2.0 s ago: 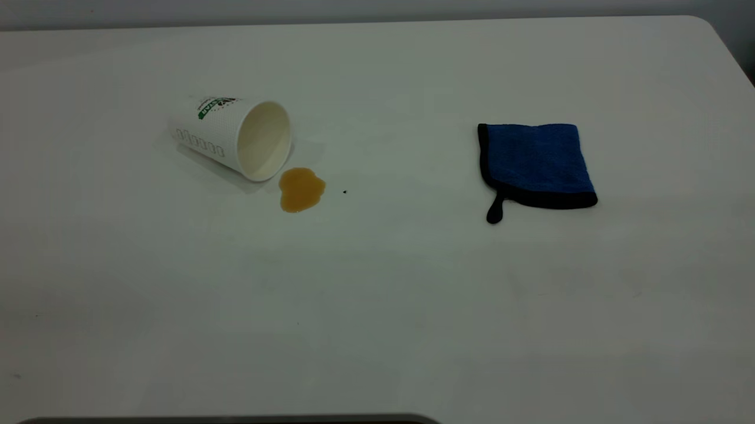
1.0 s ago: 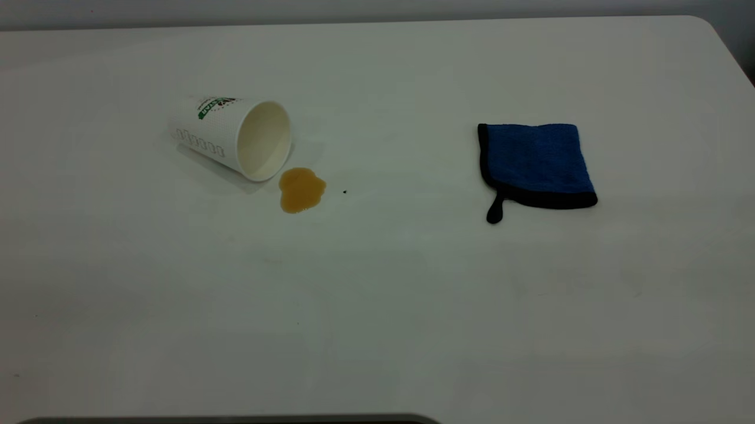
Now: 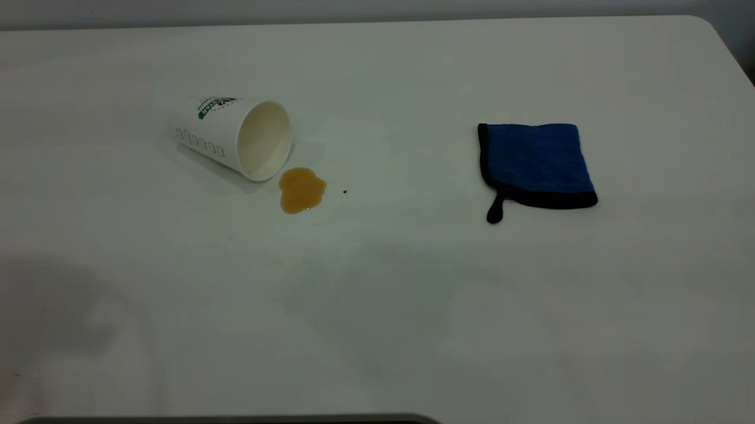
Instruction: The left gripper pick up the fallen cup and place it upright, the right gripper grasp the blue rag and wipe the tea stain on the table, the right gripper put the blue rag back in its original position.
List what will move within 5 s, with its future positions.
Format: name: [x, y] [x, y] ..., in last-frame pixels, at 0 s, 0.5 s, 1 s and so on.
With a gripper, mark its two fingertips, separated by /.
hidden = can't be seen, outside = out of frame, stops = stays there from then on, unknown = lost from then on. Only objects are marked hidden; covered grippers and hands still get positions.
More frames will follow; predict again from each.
white paper cup: [231, 138] [231, 138] [231, 138] [231, 138] [231, 138] [231, 138] [231, 138] [222, 106] [213, 72] [172, 30] [192, 74]
robot's left gripper: outside outside/[214, 23] [306, 49]/[343, 81] [288, 63]/[329, 97] [293, 89]/[331, 121] [288, 101]/[324, 134] [260, 99]/[297, 129] [253, 100]/[287, 126] [231, 83]/[231, 83] outside [158, 38]/[158, 38]

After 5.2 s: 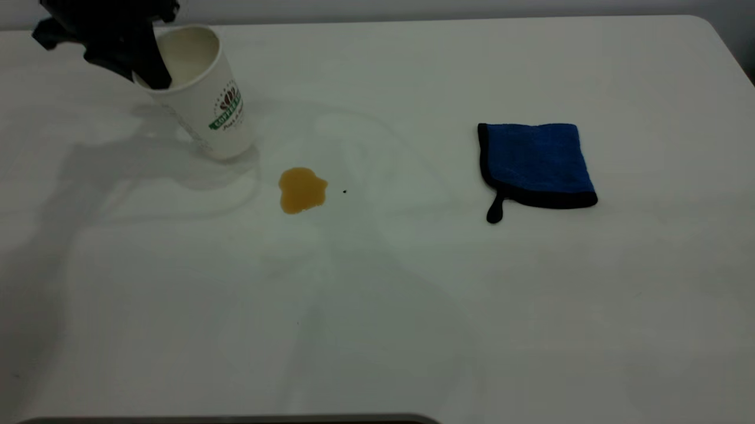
white paper cup: [201, 92] [205, 102] [209, 113] stops
robot's left gripper: [168, 61]/[168, 61] [173, 87]/[175, 87] [164, 91]/[186, 89] [162, 86]/[186, 82] [155, 82]/[191, 76] [130, 6]/outside outside outside outside outside outside

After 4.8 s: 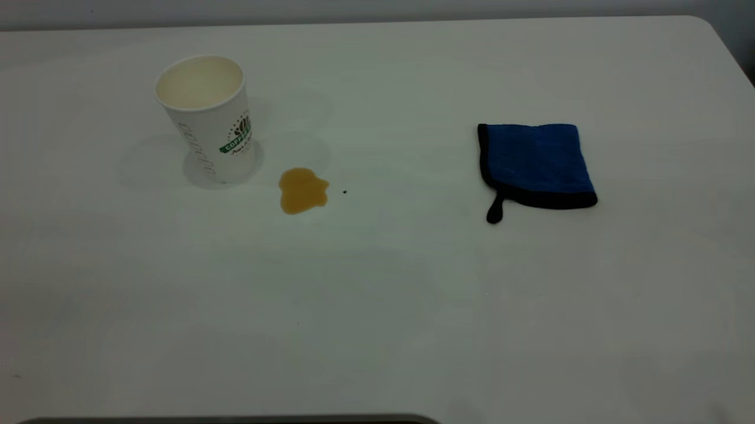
blue rag with black trim: [536, 167] [536, 167] [536, 167] [536, 167] [536, 167] [523, 175] [479, 187] [399, 199] [330, 216] [326, 239] [336, 229]
robot's right gripper: outside outside [612, 94]/[660, 79] [558, 155]/[595, 135] [530, 189]/[562, 165] [541, 180]/[544, 177] [459, 178]/[462, 176] [369, 161]/[372, 158] [339, 216]/[341, 213] [327, 224]/[329, 221] [338, 186]/[340, 183]

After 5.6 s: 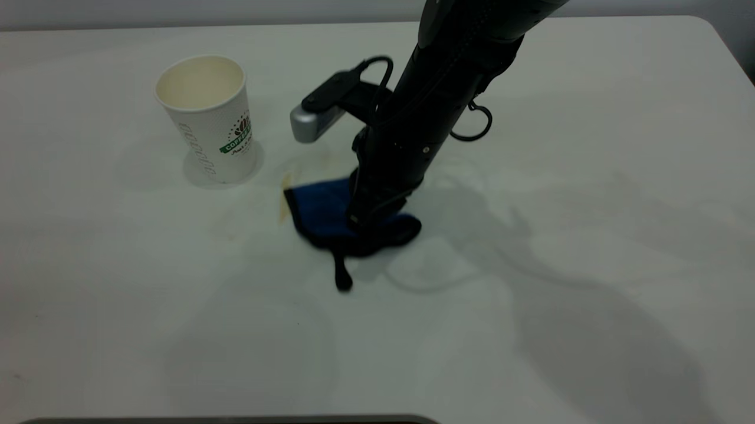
blue rag with black trim: [349, 218] [340, 192] [328, 247] [334, 185] [377, 205] [440, 211] [498, 169] [505, 157] stops
robot's right gripper: [358, 227]/[360, 224] [348, 197]/[351, 194] [339, 255]/[341, 252] [342, 178]/[344, 175] [368, 230]/[370, 228] [466, 204]/[468, 201] [516, 170]/[518, 168] [508, 142]/[522, 133] [501, 71]/[542, 57] outside outside

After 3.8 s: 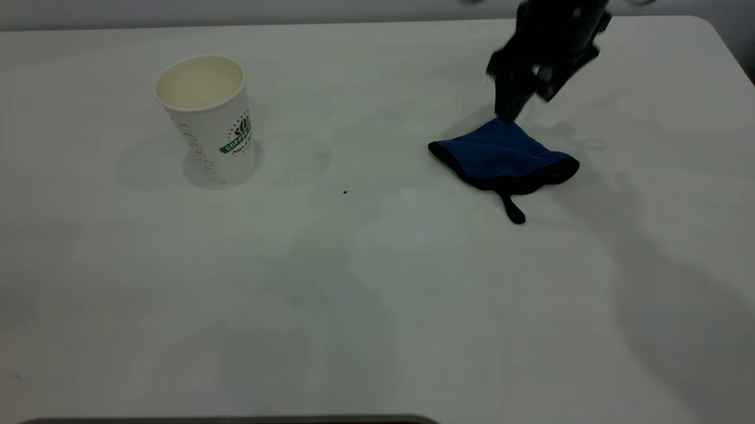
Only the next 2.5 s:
robot's right gripper: [500, 110]/[538, 90] outside outside outside outside outside

